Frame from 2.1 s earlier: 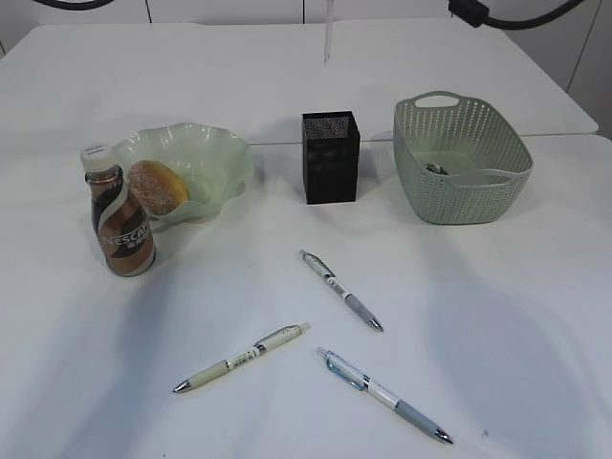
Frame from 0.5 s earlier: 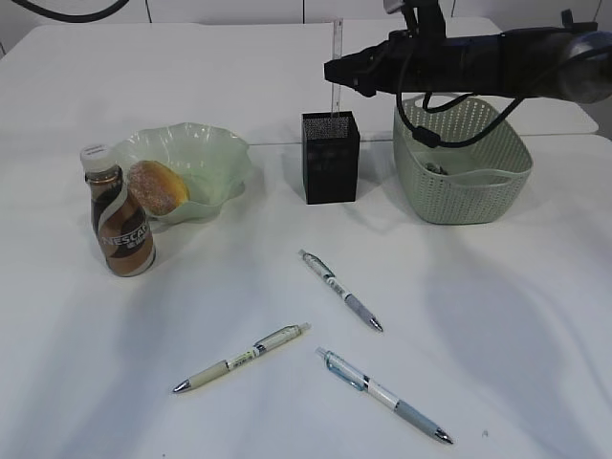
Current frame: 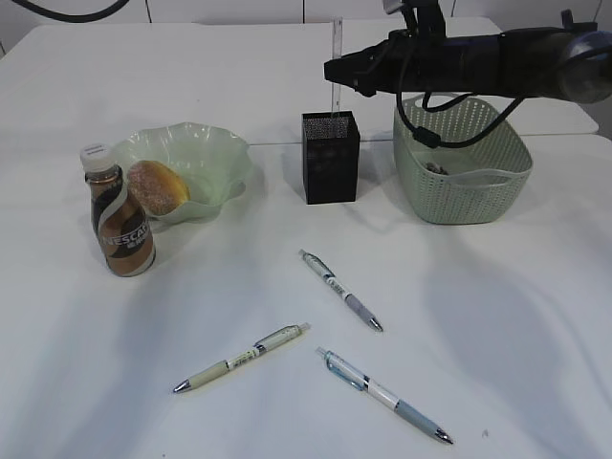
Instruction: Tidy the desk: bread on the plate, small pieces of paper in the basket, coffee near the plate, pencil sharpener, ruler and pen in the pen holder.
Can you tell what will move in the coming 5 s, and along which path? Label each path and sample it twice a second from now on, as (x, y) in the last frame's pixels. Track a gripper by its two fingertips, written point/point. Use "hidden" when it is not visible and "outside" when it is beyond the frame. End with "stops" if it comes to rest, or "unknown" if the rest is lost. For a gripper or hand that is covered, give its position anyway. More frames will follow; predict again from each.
clear plastic ruler: (337, 74) (336, 82) (335, 90) (327, 120) (322, 141) stops
robot's left gripper: outside outside outside outside outside outside outside outside outside (135, 20)/(150, 16) (66, 32)/(82, 30)
robot's right gripper: (328, 72)/(340, 67) (328, 78)/(340, 72) (326, 90)/(339, 84) (320, 88)/(337, 81) (308, 49)/(322, 41) outside (357, 41)/(374, 38) (407, 43)/(431, 38) (435, 4)/(464, 2) (447, 21)/(477, 20) (444, 77)/(476, 71)

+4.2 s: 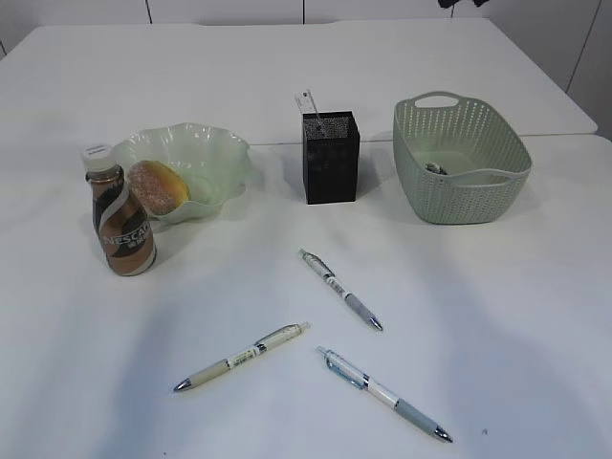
robot's left gripper: outside (116, 34)/(131, 31) (46, 21)/(62, 19) outside outside outside stops
robot's right gripper: outside (452, 50)/(483, 48) (443, 81)/(477, 74) (479, 125)/(517, 117) (492, 129)/(531, 121) (481, 156)/(519, 148) (442, 205)/(478, 196) (375, 229)/(411, 215) (354, 231)/(387, 218) (343, 229)/(373, 216) (318, 243)/(346, 227)

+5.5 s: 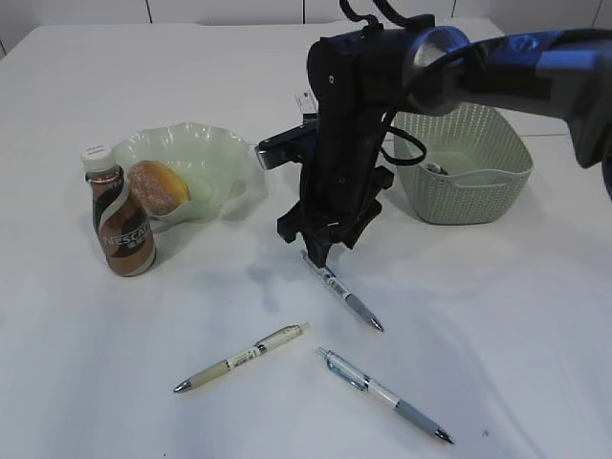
grey-grip pen: (341, 290) (341, 290) (341, 290) (341, 290) (341, 290) (341, 290) (342, 292) (330, 266) (318, 241) (293, 159) (267, 101)
robot's right gripper: (316, 260)/(344, 244) (309, 259)/(336, 243) (301, 269)/(327, 254) (299, 267)/(325, 252) (307, 276)/(333, 260) (309, 285)/(335, 269) (311, 285)/(332, 272) (317, 281)/(327, 275) (296, 228)/(303, 224) (275, 146)/(283, 142) (244, 69)/(253, 66)

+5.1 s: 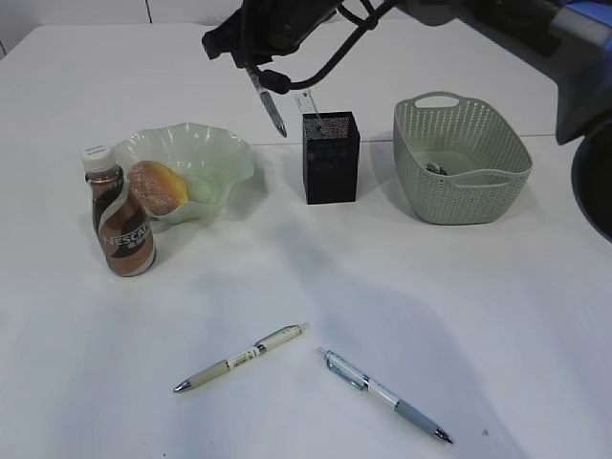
grey-grip pen: (261, 89) (309, 56) (323, 52) (320, 70) (318, 99) (322, 128) stops
robot's right gripper: (244, 60)/(253, 57) (296, 34)/(305, 33) (320, 20)/(329, 19) (315, 57)/(323, 56) (314, 81)/(322, 80) (307, 92)/(324, 91) (309, 39)/(332, 38) outside outside outside outside

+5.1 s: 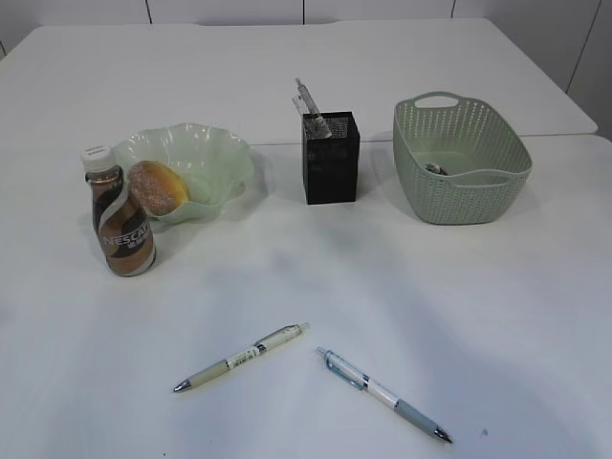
robot's right gripper: outside outside (421, 3)/outside (434, 61)/(464, 55) (455, 91)/(484, 83) (418, 145)/(444, 129) (395, 177)/(421, 160) (377, 220)/(405, 203) (421, 325)/(448, 304) (384, 358)/(409, 333) (357, 357)/(380, 333)

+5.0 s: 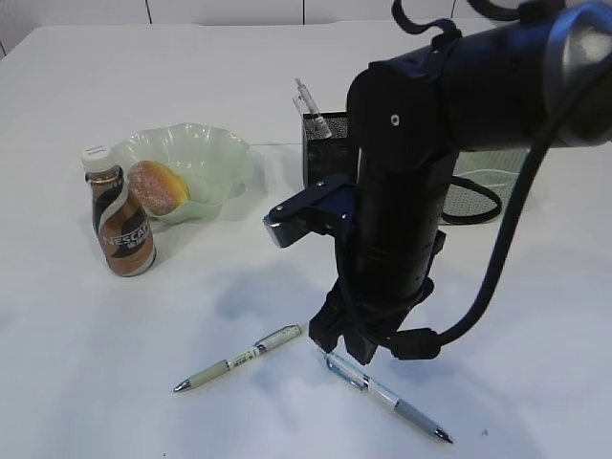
blue-grip pen: (384, 395) (384, 395) (384, 395) (384, 395) (384, 395) (384, 395) (384, 395) (385, 398) (373, 374) (312, 262) (256, 152)
robot's right gripper: (357, 358)/(380, 334) (341, 367)/(364, 345) (329, 378)/(350, 356) (323, 383)/(344, 361) (320, 381)/(339, 358) (331, 394)/(349, 369) (330, 396)/(346, 370) (335, 386)/(343, 374) (331, 370)/(338, 360) (284, 271)/(292, 263) (215, 116)/(225, 109)

